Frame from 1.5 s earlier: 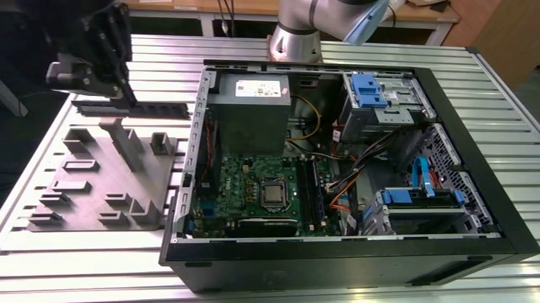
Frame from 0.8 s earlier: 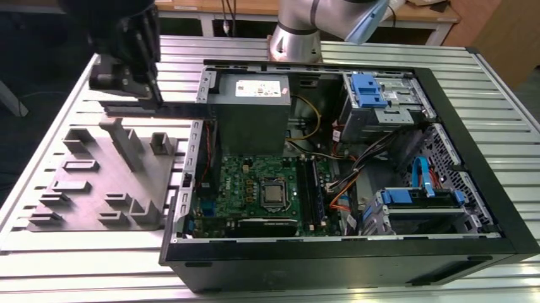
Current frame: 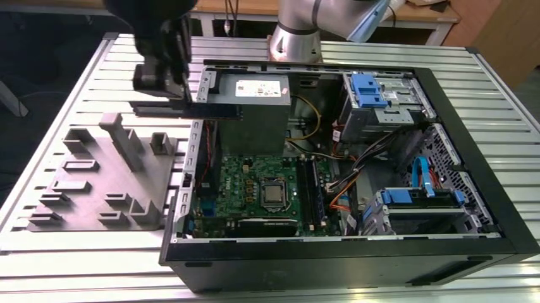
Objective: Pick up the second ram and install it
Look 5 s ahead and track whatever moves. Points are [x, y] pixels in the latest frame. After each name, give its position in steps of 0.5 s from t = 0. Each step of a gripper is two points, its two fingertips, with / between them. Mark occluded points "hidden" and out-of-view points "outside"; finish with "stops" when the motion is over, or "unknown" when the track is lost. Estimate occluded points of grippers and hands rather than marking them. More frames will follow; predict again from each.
dark blue RAM stick: [186, 110] [204, 111] [223, 111] [241, 111] [260, 111] [276, 112] [284, 114] [289, 118] [289, 123] [289, 128] [292, 132]
gripper: [179, 116]/[179, 116] [198, 116]/[198, 116] [217, 116]/[217, 116] [236, 115]/[236, 115] [255, 115]/[255, 115] [274, 115]/[274, 115] [284, 116]/[284, 116] [287, 121]/[287, 121] [288, 126]/[288, 126] [289, 131]/[289, 131] [291, 135]/[291, 135]

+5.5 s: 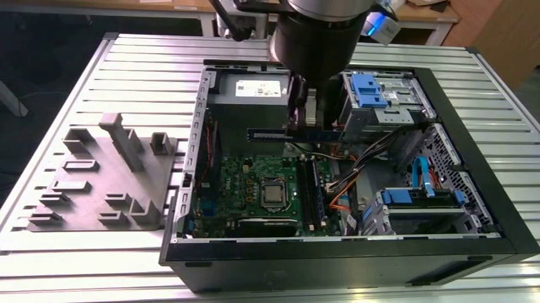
dark blue RAM stick: [294, 136] [297, 139] [299, 143] [299, 145] [299, 148] [298, 152] [298, 155] stops
gripper: [294, 138]/[294, 138] [297, 142]/[297, 142] [299, 145]/[299, 145] [299, 147]/[299, 147] [298, 151]/[298, 151] [298, 154]/[298, 154] [298, 158]/[298, 158] stops

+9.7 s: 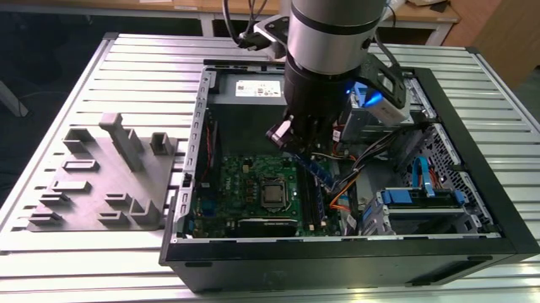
dark blue RAM stick: [302, 159] [303, 160] [303, 161] [304, 162] [305, 163] [306, 165] [306, 167] [306, 168] stops

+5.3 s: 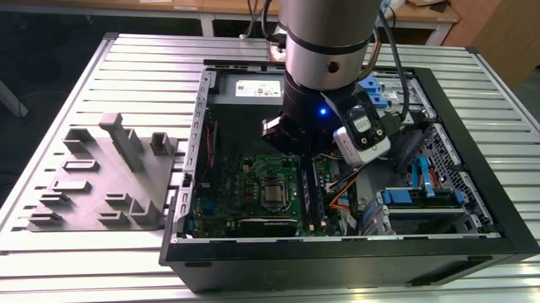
dark blue RAM stick: [305, 173] [305, 175] [306, 177] [309, 178] [312, 179] [316, 181] [315, 182] stops
gripper: [307, 170]/[307, 170] [306, 172]/[306, 172] [308, 173]/[308, 173] [313, 174]/[313, 174] [316, 175]/[316, 175] [317, 176]/[317, 176] [318, 177]/[318, 177] [318, 178]/[318, 178] [317, 179]/[317, 179] stops

